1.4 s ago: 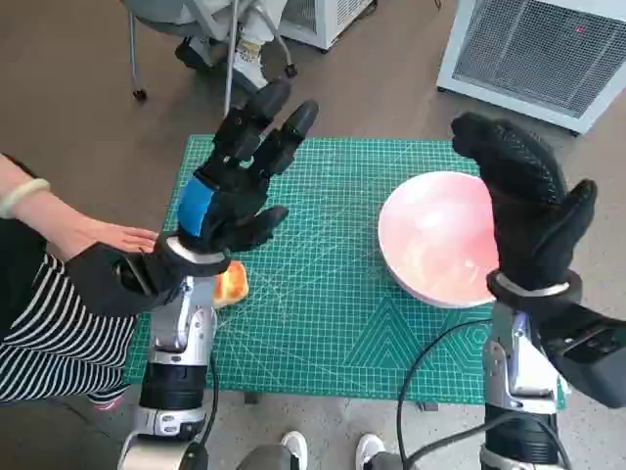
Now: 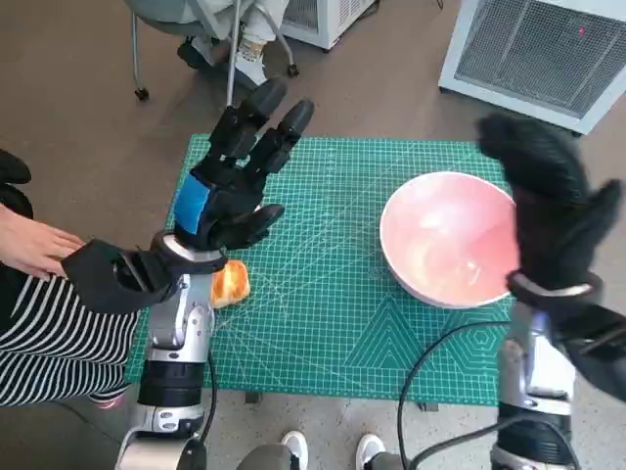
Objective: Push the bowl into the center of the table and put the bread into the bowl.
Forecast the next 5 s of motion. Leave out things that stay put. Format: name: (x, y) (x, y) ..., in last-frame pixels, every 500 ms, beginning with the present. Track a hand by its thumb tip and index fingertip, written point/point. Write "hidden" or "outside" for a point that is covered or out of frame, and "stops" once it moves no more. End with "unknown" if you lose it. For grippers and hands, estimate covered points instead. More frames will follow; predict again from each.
pink bowl: (453, 239) (453, 239) (453, 239) (451, 239) (436, 239) (405, 237) (380, 236) (369, 236) stops
left robot hand: (281, 209)/(308, 104) (272, 206)/(297, 103) (263, 204)/(286, 103) (255, 202)/(274, 102) (249, 201)/(264, 97) (248, 201)/(261, 98) (246, 202)/(257, 98) (246, 203)/(257, 99) (250, 205)/(263, 102) (256, 213)/(273, 110) (241, 234)/(254, 116)
right robot hand: (615, 183)/(482, 124) (614, 189)/(506, 147) (612, 195)/(529, 170) (601, 199)/(541, 188) (553, 193)/(507, 185) (523, 175)/(477, 168) (495, 163)/(450, 159) (489, 151)/(444, 149) (511, 142)/(453, 130) (557, 145)/(453, 101) (554, 167)/(437, 114)
human hand: (61, 272)/(85, 244) (52, 268)/(73, 243) (44, 264)/(61, 242) (37, 259)/(51, 240) (35, 252)/(49, 233) (32, 252)/(46, 235) (31, 254)/(46, 238) (33, 254)/(49, 237) (30, 256)/(49, 235) (28, 257)/(47, 235) (25, 257)/(43, 237)

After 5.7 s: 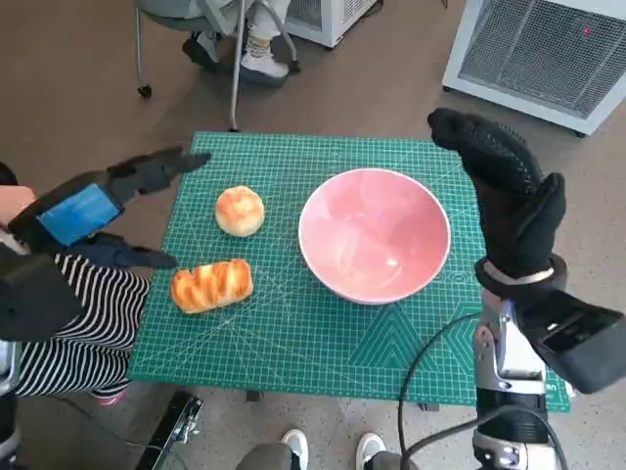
long ridged bread: (206, 287) (206, 287) (206, 287) (206, 287) (207, 287) (208, 287) (211, 286) (229, 254) (271, 215) (336, 207) (366, 212)
left robot hand: (175, 262)/(209, 157) (175, 301)/(217, 214) (181, 314)/(222, 238) (188, 315)/(225, 245) (204, 310)/(231, 251) (211, 308)/(234, 260) (208, 307)/(237, 263) (223, 279)/(253, 227) (263, 245)/(300, 187) (320, 233)/(365, 179) (343, 244)/(396, 188)
right robot hand: (557, 177)/(433, 117) (551, 177)/(431, 121) (550, 174)/(431, 119) (550, 172)/(430, 119) (552, 172)/(431, 119) (549, 178)/(431, 126) (548, 178)/(430, 127) (548, 179)/(431, 128) (551, 182)/(435, 130) (557, 190)/(442, 136) (565, 199)/(451, 142)

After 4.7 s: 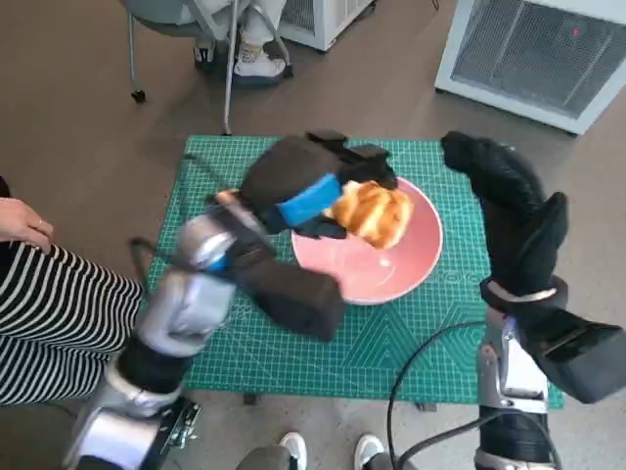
long ridged bread: (364, 211) (367, 213) (368, 229) (366, 252) stops
left robot hand: (344, 233)/(394, 184) (341, 254)/(397, 191) (313, 260)/(372, 180) (250, 240)/(304, 145) (212, 221)/(260, 127) (205, 229)/(250, 145) (212, 235)/(250, 157) (224, 233)/(256, 167) (229, 232)/(258, 177) (232, 231)/(257, 184) (234, 230)/(256, 191)
right robot hand: (560, 196)/(446, 141) (571, 201)/(455, 142) (572, 205)/(458, 144) (563, 207)/(453, 147) (560, 207)/(452, 148) (558, 204)/(450, 147) (560, 203)/(451, 147) (568, 202)/(458, 146) (575, 204)/(462, 146) (577, 207)/(463, 148) (579, 210)/(465, 150)
human hand: (29, 243)/(53, 232) (30, 243)/(55, 229) (30, 244)/(54, 230) (23, 240)/(46, 229) (13, 234)/(37, 221) (15, 241)/(36, 221) (23, 246)/(47, 224) (33, 248)/(59, 233) (36, 249)/(63, 239) stops

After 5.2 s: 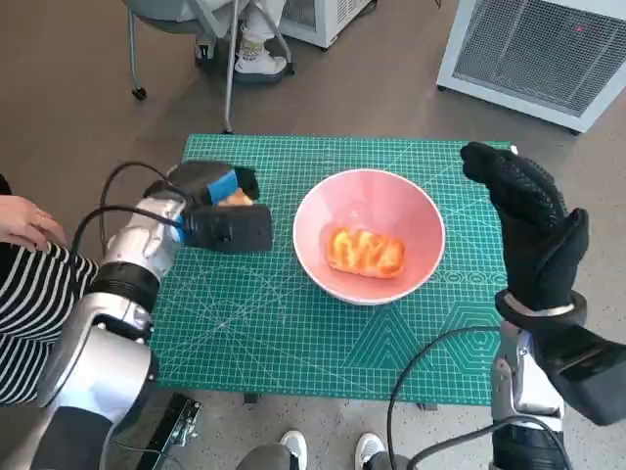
round bread bun: (234, 209) (248, 148) (297, 139) (342, 174) (384, 237) (404, 258) (370, 268) (350, 265) (337, 262) stops
left robot hand: (235, 230)/(255, 194) (238, 173)/(271, 130) (287, 164)/(324, 122) (314, 194)/(362, 143) (327, 250)/(390, 184) (337, 247)/(393, 154) (344, 217)/(367, 93) (324, 215)/(347, 90) (304, 212)/(326, 87) (285, 210)/(303, 85) (276, 208)/(285, 84)
right robot hand: (580, 211)/(466, 151) (571, 213)/(459, 155) (573, 218)/(461, 158) (578, 220)/(464, 159) (584, 222)/(468, 159) (604, 221)/(478, 152) (624, 215)/(488, 142) (624, 181)/(485, 106) (621, 154)/(478, 83) (609, 140)/(466, 78) (597, 139)/(460, 82)
human hand: (34, 249)/(66, 243) (33, 252)/(72, 238) (34, 251)/(78, 235) (34, 250)/(79, 235) (32, 249)/(78, 237) (36, 248)/(83, 234) (34, 248)/(75, 238) (31, 250)/(74, 239) (29, 251)/(71, 239) stops

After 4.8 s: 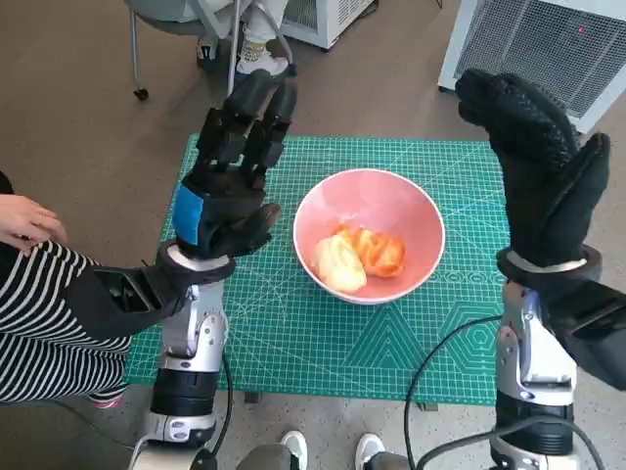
left robot hand: (278, 209)/(290, 83) (274, 208)/(279, 84) (276, 212)/(285, 91) (276, 216)/(289, 96) (277, 216)/(285, 94) (289, 211)/(284, 94) (295, 208)/(284, 96) (297, 208)/(283, 98) (298, 208)/(283, 100) (300, 209)/(287, 102) (302, 211)/(291, 104)
right robot hand: (602, 138)/(462, 79) (590, 140)/(457, 85) (584, 151)/(454, 96) (579, 161)/(452, 104) (575, 164)/(451, 108) (572, 168)/(450, 111) (573, 170)/(451, 113) stops
human hand: (28, 251)/(66, 239) (27, 252)/(67, 241) (26, 252)/(67, 243) (25, 253)/(67, 244) (24, 253)/(69, 244) (28, 252)/(69, 244) (32, 251)/(64, 243) (33, 253)/(64, 242) (33, 252)/(66, 240) (34, 251)/(67, 241) (37, 262)/(72, 254)

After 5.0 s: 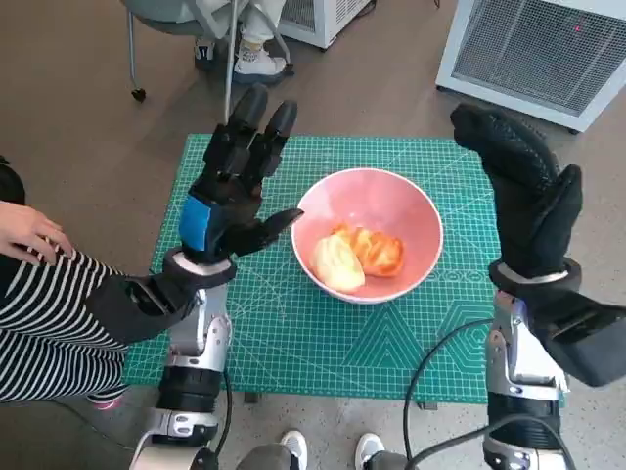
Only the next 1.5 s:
human hand: (37, 262)/(72, 254) (43, 275)/(77, 262) (45, 276)/(79, 264) (90, 232)/(118, 224)

